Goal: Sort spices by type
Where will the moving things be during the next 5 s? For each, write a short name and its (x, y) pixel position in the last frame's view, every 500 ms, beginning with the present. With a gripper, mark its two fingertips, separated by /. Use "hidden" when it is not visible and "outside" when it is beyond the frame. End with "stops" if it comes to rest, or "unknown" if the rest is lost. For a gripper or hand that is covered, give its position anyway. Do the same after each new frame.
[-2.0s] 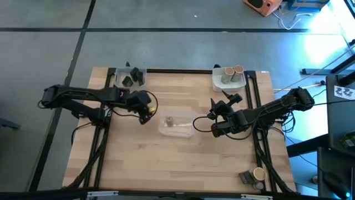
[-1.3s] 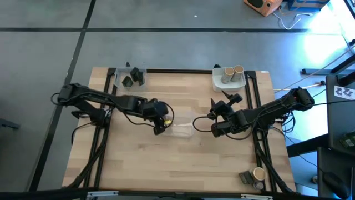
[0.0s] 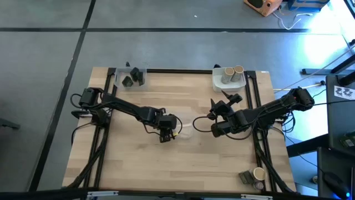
small clear spice jar with gray lid: hidden hidden hidden (245, 118) (245, 118) hidden hidden hidden hidden hidden (235, 123)
robot's left gripper: (168, 124)/(170, 130) (168, 121)/(169, 129) (166, 116)/(166, 125) (170, 110)/(172, 119) stops
robot's right gripper: (211, 98)/(222, 91) (211, 100)/(221, 92) (209, 113)/(217, 104) (222, 106)/(229, 96) (236, 109)/(239, 98) (242, 116)/(243, 105) (245, 118)/(245, 107) (247, 120)/(247, 109) (249, 118)/(249, 110) (245, 118)/(246, 113) (237, 127)/(237, 121)

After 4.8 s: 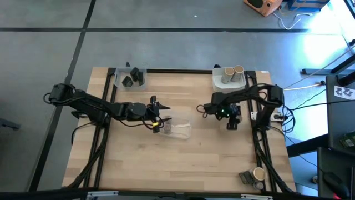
small clear spice jar with gray lid: (238, 119) (231, 128) (228, 129) hidden hidden hidden hidden hidden hidden hidden (209, 123)
robot's right gripper: (240, 122)/(240, 116) (231, 134)/(232, 128) (229, 135)/(231, 128) (232, 131)/(233, 122) (226, 128)/(228, 120) (223, 128)/(226, 120) (224, 128)/(227, 117) (224, 131)/(228, 118) (223, 134)/(226, 124) (224, 131)/(225, 125) (209, 126)/(210, 120)

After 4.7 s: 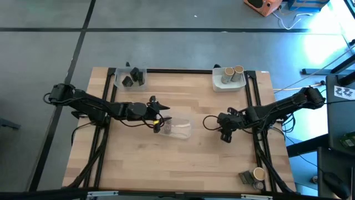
small clear spice jar with gray lid: hidden (200, 122) (189, 120) (183, 121) stops
robot's left gripper: (170, 109)/(172, 117) (167, 114)/(168, 122) (166, 114)/(168, 123) (166, 114)/(168, 123) (166, 114)/(168, 123) (166, 114)/(168, 123) (167, 114)/(169, 122) (168, 113)/(170, 121) (170, 122)/(170, 131) (174, 127)/(175, 135) (174, 127)/(175, 136)
robot's right gripper: (219, 130)/(220, 124) (201, 124)/(203, 118) (186, 120)/(188, 114) (183, 123)/(184, 117) (183, 125)/(184, 118) (185, 127)/(186, 117) (202, 131)/(202, 119) (217, 153)/(218, 140) (233, 173)/(235, 161) (242, 184)/(245, 172) (248, 182)/(249, 178)

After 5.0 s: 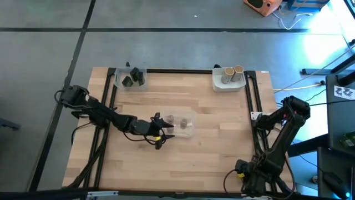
robot's right gripper: (248, 182)/(249, 178) (247, 177)/(247, 177) (235, 167)/(235, 166) (237, 150)/(237, 150) (239, 152)/(243, 144) (237, 155)/(243, 143) (237, 156)/(242, 145) (237, 155)/(243, 145) (236, 154)/(241, 146) (228, 151)/(232, 143) (212, 134)/(217, 126)

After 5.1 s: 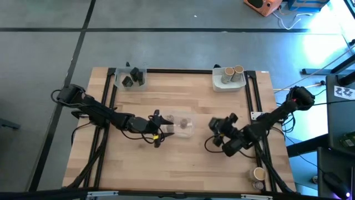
dark green spice bottle with black cap: (215, 124) (213, 113) (209, 113) (208, 114) (206, 117) (206, 118) hidden hidden hidden hidden hidden
robot's left gripper: (174, 125)/(175, 133) (174, 116)/(175, 124) (174, 113)/(176, 122) (174, 113)/(176, 122) (177, 112)/(180, 120) (197, 112)/(200, 121) (207, 110)/(210, 118) (206, 112)/(210, 119) (207, 115)/(210, 120) (210, 115)/(211, 119) (195, 102)/(197, 106)
robot's right gripper: (210, 128)/(216, 120) (208, 113)/(216, 108) (204, 114)/(211, 109) (202, 115)/(211, 109) (207, 126)/(213, 116) (213, 127)/(219, 116) (217, 124)/(222, 113) stops

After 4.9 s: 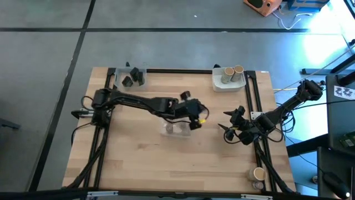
robot's left gripper: (201, 105)/(202, 110) (170, 92)/(172, 95) (142, 82)/(146, 84) (132, 78)/(136, 80) (133, 75)/(136, 76) (131, 79)/(135, 79) (130, 80)/(136, 81) (137, 78)/(143, 81) (158, 98)/(160, 104) (170, 120)/(171, 126) (172, 129)/(172, 135)
robot's right gripper: (218, 124)/(224, 113) (218, 124)/(224, 113) (218, 123)/(224, 112) (218, 123)/(224, 112) (218, 123)/(224, 112) (218, 123)/(224, 112) (218, 123)/(224, 112) (218, 125)/(223, 114) (215, 129)/(219, 118) (215, 140)/(215, 127) (221, 156)/(221, 141)

